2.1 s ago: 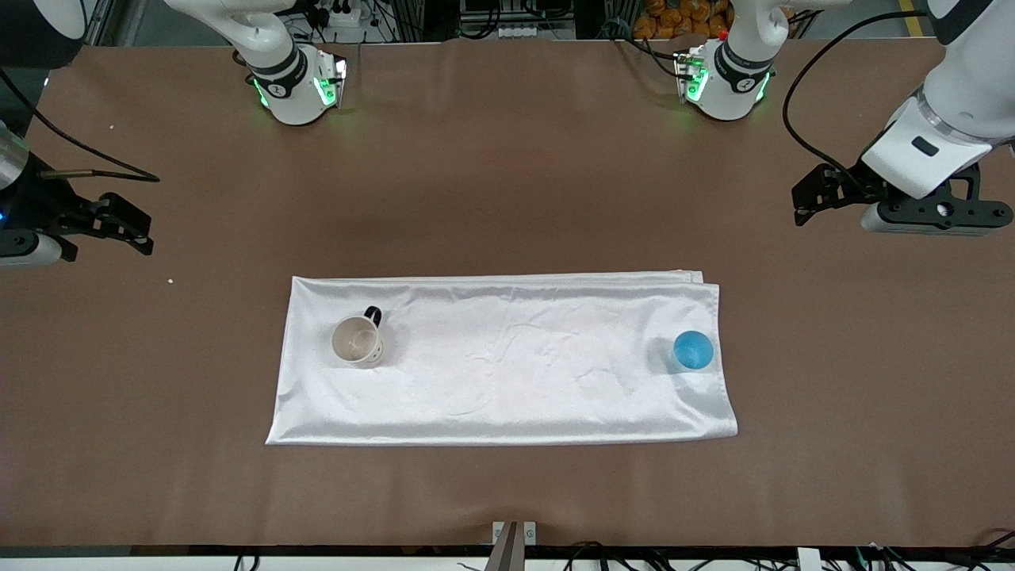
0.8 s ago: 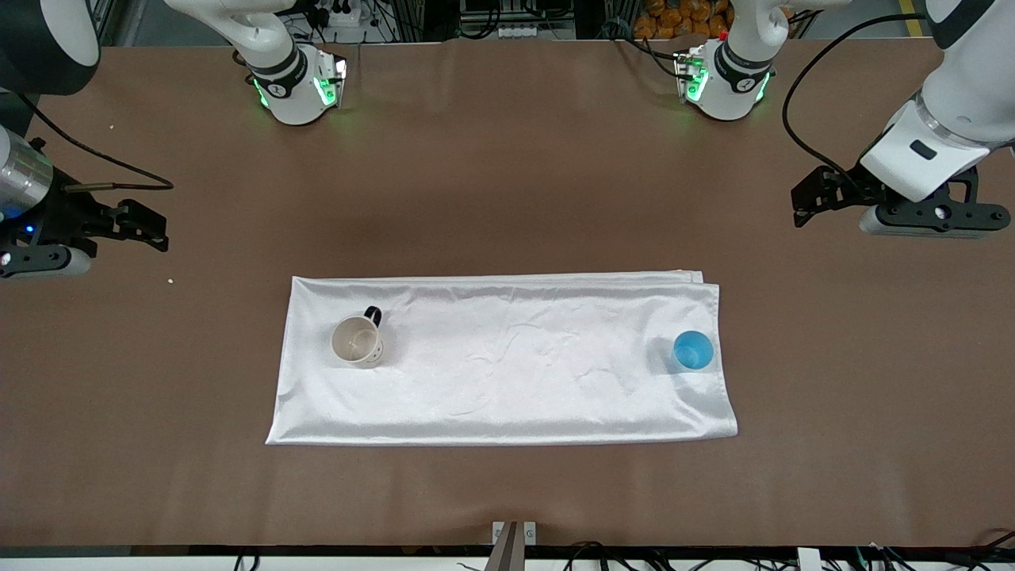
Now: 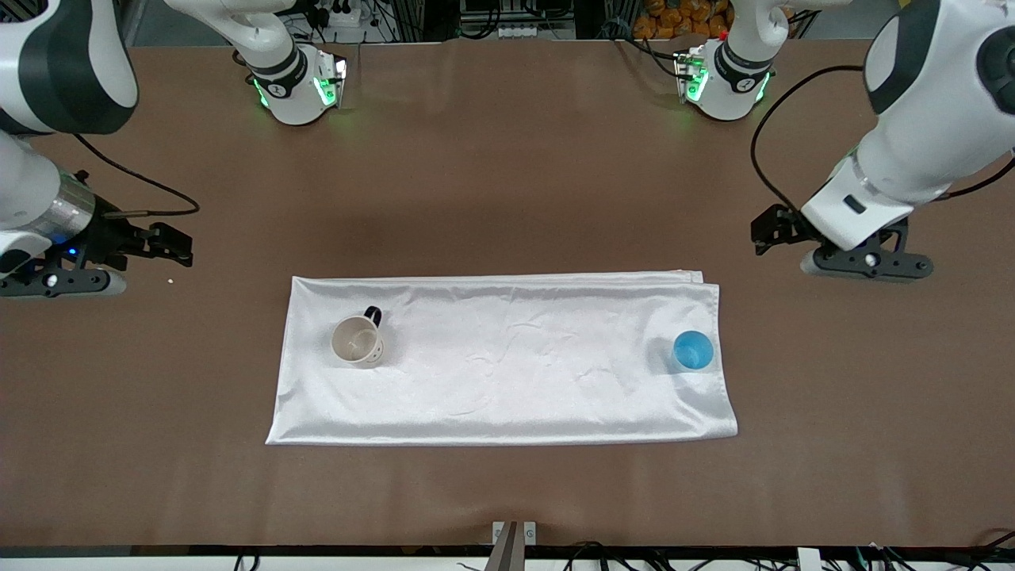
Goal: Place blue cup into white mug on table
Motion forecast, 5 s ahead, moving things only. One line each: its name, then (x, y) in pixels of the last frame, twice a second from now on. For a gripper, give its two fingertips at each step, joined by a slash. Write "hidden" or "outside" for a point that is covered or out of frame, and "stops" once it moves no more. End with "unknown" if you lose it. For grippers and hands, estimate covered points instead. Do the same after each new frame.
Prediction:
white mug: (358, 339) (358, 339) (358, 339) (358, 339) (358, 339) (354, 345) (354, 355) (351, 357) (373, 332) (424, 290) (457, 261)
blue cup: (692, 351) (692, 351) (692, 351) hidden hidden (696, 354) (696, 355) (696, 355) (709, 357) (744, 351) (757, 289)
robot's left gripper: (759, 252)/(820, 257) (717, 294)/(773, 302) (687, 325)/(738, 335) (659, 342)/(706, 353) (650, 345)/(694, 356) (647, 341)/(690, 351) (660, 345)/(684, 352) (673, 349)/(675, 350) (677, 353)/(679, 354) (719, 355)/(721, 355) (736, 277)/(739, 277)
robot's right gripper: (128, 264)/(188, 261) (226, 273)/(276, 281) (302, 273)/(345, 285) (339, 294)/(381, 300) (340, 314)/(382, 315) (330, 328)/(372, 327) (345, 332)/(364, 331) (352, 334)/(357, 334) (371, 307)/(375, 308) (437, 260)/(441, 260) (464, 234)/(469, 235)

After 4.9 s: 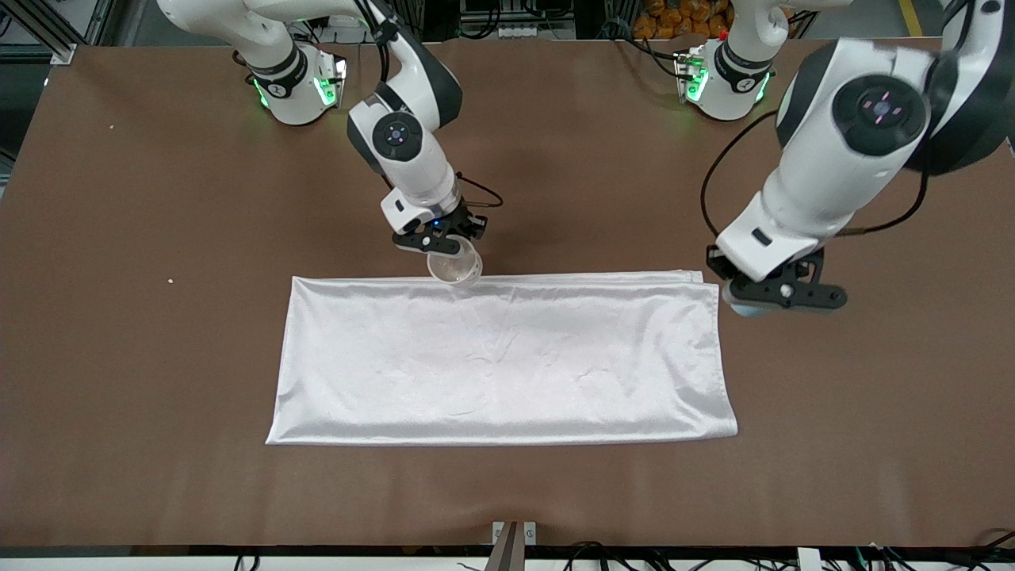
white mug: (455, 265) (473, 239) (482, 228) (486, 224) stops
blue cup: (755, 295) (772, 247) (769, 233) (758, 222) (743, 213) (728, 205) (633, 202) (552, 202) (530, 212) (508, 223) (498, 225)
robot's left gripper: (733, 287)/(736, 287) (747, 238)/(750, 238) (746, 218)/(749, 218) (746, 213)/(749, 213) (747, 211)/(750, 211) (703, 196)/(706, 196) (587, 183)/(589, 184) (527, 193)/(530, 193) (507, 199)/(509, 199) (487, 211)/(489, 212) (481, 215)/(483, 216)
robot's right gripper: (462, 237)/(466, 238) (483, 214)/(487, 215) (494, 206)/(498, 208) (495, 200)/(504, 204) (484, 188)/(518, 206) (448, 211)/(486, 228) (334, 281)/(375, 295) (233, 306)/(280, 312) (192, 300)/(245, 305) (136, 282)/(197, 282) (103, 253)/(167, 251)

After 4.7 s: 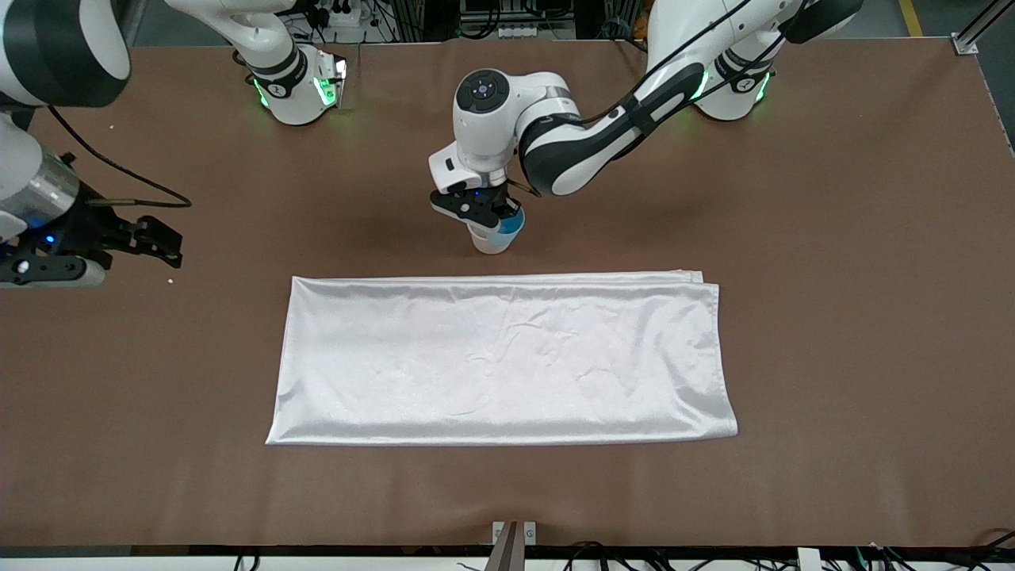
robot's left gripper: (485, 217)/(487, 218) (477, 210)/(479, 211) (475, 209)/(477, 209) (477, 209)/(478, 209) (476, 207)/(478, 208) (470, 208)/(488, 216) (466, 201)/(506, 216) (507, 171)/(556, 178) (566, 170)/(621, 177) (637, 172)/(700, 175) (711, 192)/(777, 191)
robot's right gripper: (112, 263)/(176, 262) (104, 253)/(168, 250) (97, 242)/(162, 238) (98, 244)/(164, 237) (98, 244)/(164, 237) (87, 245)/(155, 238) (81, 244)/(150, 237) (78, 238)/(147, 231) (71, 233)/(139, 228) (77, 225)/(143, 222) (78, 224)/(143, 221)

